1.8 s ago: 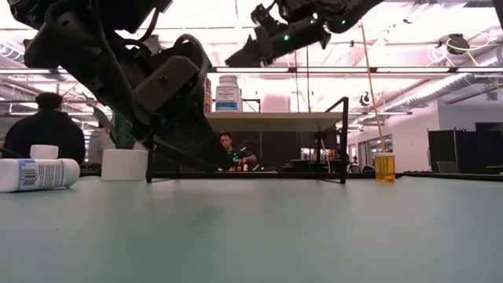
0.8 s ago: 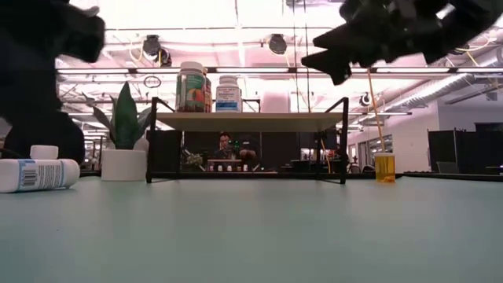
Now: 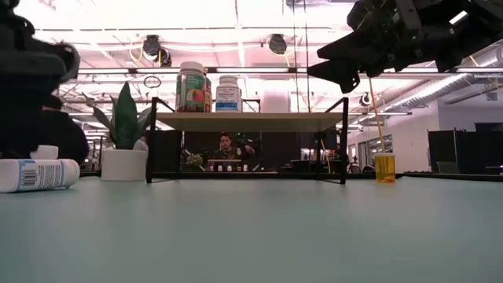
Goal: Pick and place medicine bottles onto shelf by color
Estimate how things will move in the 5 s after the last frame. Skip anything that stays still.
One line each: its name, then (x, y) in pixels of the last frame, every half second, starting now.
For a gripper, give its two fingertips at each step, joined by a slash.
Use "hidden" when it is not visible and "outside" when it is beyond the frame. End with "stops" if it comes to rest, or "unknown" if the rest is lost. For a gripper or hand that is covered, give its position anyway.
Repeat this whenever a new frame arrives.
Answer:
white bottle with blue label: (39, 175) (47, 173) (55, 171) (55, 171) (54, 171) stops
robot's left gripper: (7, 152)/(33, 152) outside/(27, 185) (6, 184)/(39, 182) (36, 134)/(63, 132) (50, 148)/(76, 144) (52, 142)/(73, 142) (61, 142)/(70, 143) (54, 150)/(58, 151) (48, 147)/(49, 148) (48, 155)/(48, 155) (72, 141)/(74, 141)

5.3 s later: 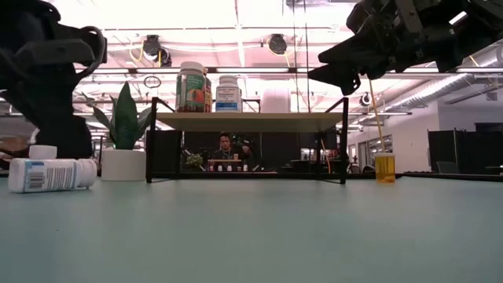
white bottle with blue label: (52, 175) (51, 175) (57, 174) (148, 122) (216, 89) (247, 91) (253, 93) (257, 91) (266, 74) (270, 72) (264, 90)
robot's left gripper: (60, 141)/(70, 141) (16, 171)/(41, 176) (34, 185)/(52, 187) (148, 130)/(158, 120) (215, 98)/(232, 105) (230, 101)/(250, 110) (236, 101)/(257, 109) (238, 104)/(259, 112) (229, 134)/(254, 138) (210, 182)/(230, 191) (224, 183)/(244, 190)
robot's right gripper: (318, 57)/(309, 73) (318, 58)/(309, 73) (318, 57)/(309, 73) (315, 18)/(301, 49) (266, 50)/(269, 81) (255, 47)/(266, 80) (254, 66)/(265, 94) (256, 73)/(261, 89) (259, 62)/(262, 74) (268, 41)/(268, 42) (259, 74)/(258, 75)

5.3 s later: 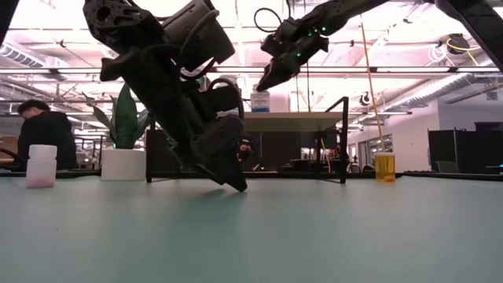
robot's left gripper: (225, 183)/(245, 190) (226, 182)/(247, 187) (227, 182)/(247, 187) (227, 182)/(247, 187) (226, 182)/(247, 187) (220, 185)/(241, 191) (220, 185)/(240, 192) (252, 171)/(271, 170) (363, 88)/(390, 69) (407, 107)/(466, 90) (406, 108)/(465, 90)
robot's right gripper: (258, 87)/(256, 88) (261, 87)/(259, 89) (262, 93)/(259, 94) (263, 93)/(260, 95) (262, 79)/(260, 81) (277, 112)/(280, 112) (281, 110)/(284, 109) (297, 59)/(296, 64) (461, 17)/(428, 44) outside outside

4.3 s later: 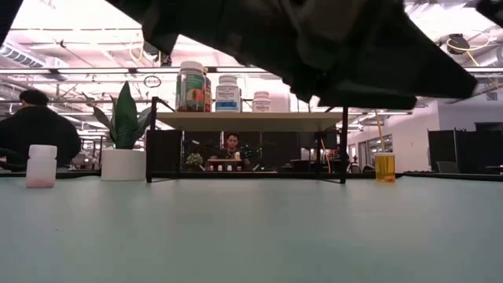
white bottle with red label: hidden hidden hidden (501, 153) (369, 174) (355, 180) (351, 180) (347, 159) (350, 91) (330, 80) (327, 72)
robot's left gripper: (414, 99)/(469, 85) (407, 107)/(467, 88) (404, 109)/(464, 92) (398, 116)/(458, 100) (349, 129)/(400, 129) (322, 156)/(360, 173) (317, 159)/(353, 178) (316, 160)/(352, 179) (321, 127)/(360, 134) (309, 104)/(355, 95) (326, 83)/(359, 69)
robot's right gripper: outside outside outside outside (391, 65)/(382, 78) (393, 137)/(361, 131) (365, 180)/(329, 163) (365, 188)/(344, 180) (390, 33)/(358, 54) (338, 101)/(329, 99) (332, 81)/(328, 78)

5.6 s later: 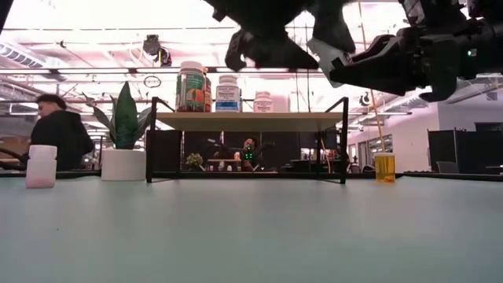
white bottle with red label: (329, 61) (325, 46) (322, 46) (341, 79) (343, 122) (341, 132) (333, 126) (318, 107) (302, 97) (284, 101) (265, 105)
robot's left gripper: (321, 60)/(355, 44) (317, 66)/(352, 46) (326, 62)/(346, 53) (341, 93)/(356, 91) (343, 145)/(355, 146) (339, 149)/(352, 150) (340, 148)/(353, 149) (311, 157)/(330, 157) (241, 147)/(255, 157) (232, 191)/(240, 204) (225, 183)/(233, 193)
robot's right gripper: (333, 80)/(330, 76) (326, 63)/(324, 61) (324, 60)/(321, 59) (379, 64)/(349, 83) (362, 58)/(331, 80) (346, 85)/(319, 103) (338, 104)/(322, 114) (332, 101)/(318, 109) (292, 55)/(291, 62) (262, 66)/(265, 69) (258, 93)/(261, 95)

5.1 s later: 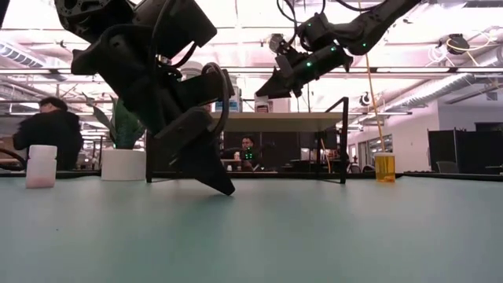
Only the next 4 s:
amber pill bottle: (385, 167) (385, 167) (385, 167) (385, 167) (385, 167) (385, 167) (381, 149) (374, 118) (367, 86)
robot's left gripper: (225, 183)/(233, 192) (225, 183)/(233, 192) (224, 184)/(232, 193) (239, 170)/(250, 177) (239, 171)/(251, 176) (240, 171)/(252, 176) (239, 171)/(251, 176) (239, 171)/(252, 176) (243, 168)/(256, 172)
robot's right gripper: (258, 93)/(261, 95) (257, 92)/(262, 96) (291, 67)/(295, 73) (362, 77)/(370, 76) (375, 131)/(384, 129) (373, 146)/(385, 144) (374, 156)/(384, 154) (377, 142)/(386, 140) (365, 78)/(373, 80)

